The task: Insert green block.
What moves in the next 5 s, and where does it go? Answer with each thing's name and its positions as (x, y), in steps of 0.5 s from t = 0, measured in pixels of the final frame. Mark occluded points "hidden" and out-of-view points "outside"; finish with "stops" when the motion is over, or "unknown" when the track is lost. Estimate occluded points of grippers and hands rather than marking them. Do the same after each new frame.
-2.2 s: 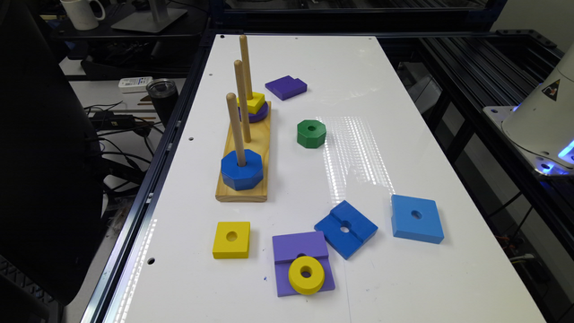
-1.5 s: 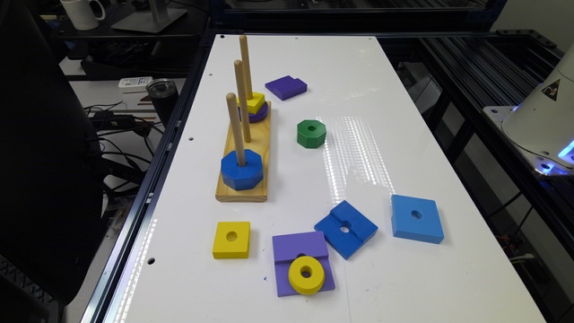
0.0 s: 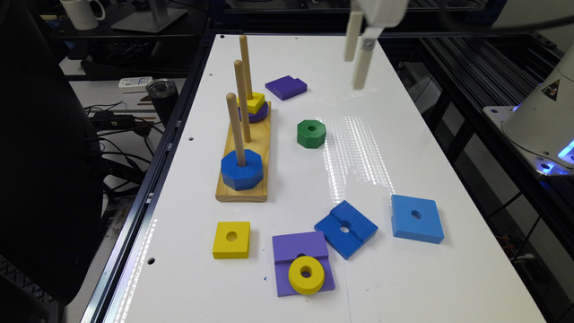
gripper: (286, 46) (286, 83) (286, 91) (286, 90) (286, 90) (286, 94) stops

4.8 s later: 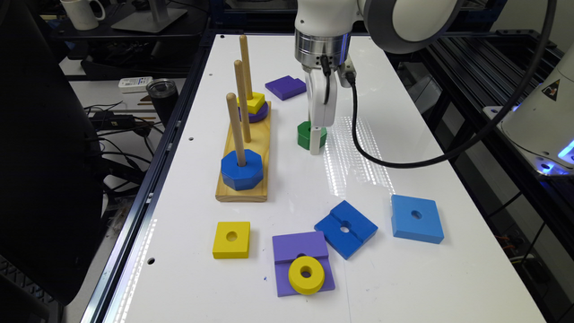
green octagonal block: (312, 135) (312, 135) (312, 135) (312, 128) (312, 117) (315, 94) (320, 68) (324, 41) (325, 29) stops
gripper: (286, 97) (286, 97) (286, 97) (286, 98) (286, 96) (285, 90) (284, 81) (284, 74) stops

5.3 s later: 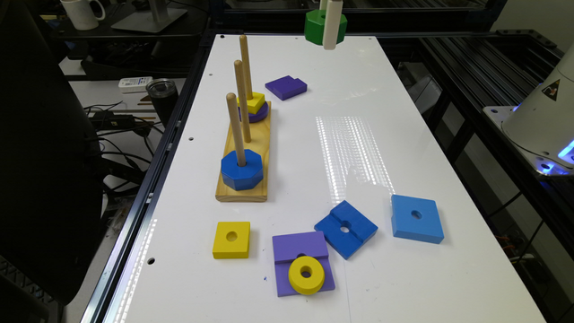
green octagonal block: (326, 28) (322, 30) (312, 37) (302, 43) (280, 55) (260, 66) (249, 73) (246, 74) stops
gripper: (283, 70) (285, 71) (295, 77) (311, 96) (330, 118) (344, 134) (353, 144) stops

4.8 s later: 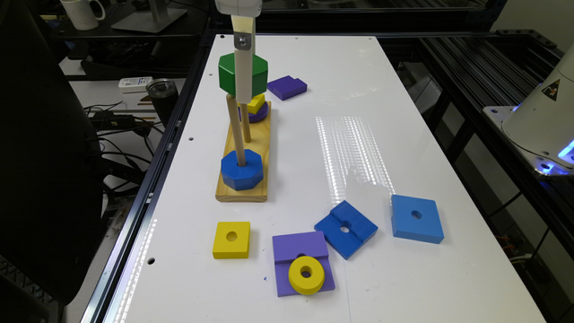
green octagonal block: (243, 74) (240, 74) (236, 74) (220, 79) (220, 79) (223, 80) (227, 82) (228, 83) (228, 83) (228, 83) (229, 90)
gripper: (353, 147) (353, 149) (354, 152) (356, 165) (356, 164) (356, 164) (354, 160) stops

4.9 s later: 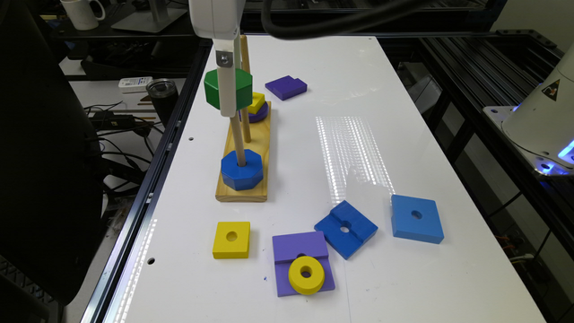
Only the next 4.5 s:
green octagonal block: (229, 90) (229, 90) (229, 96) (230, 101) (231, 108) (234, 122) (237, 141) (240, 157) stops

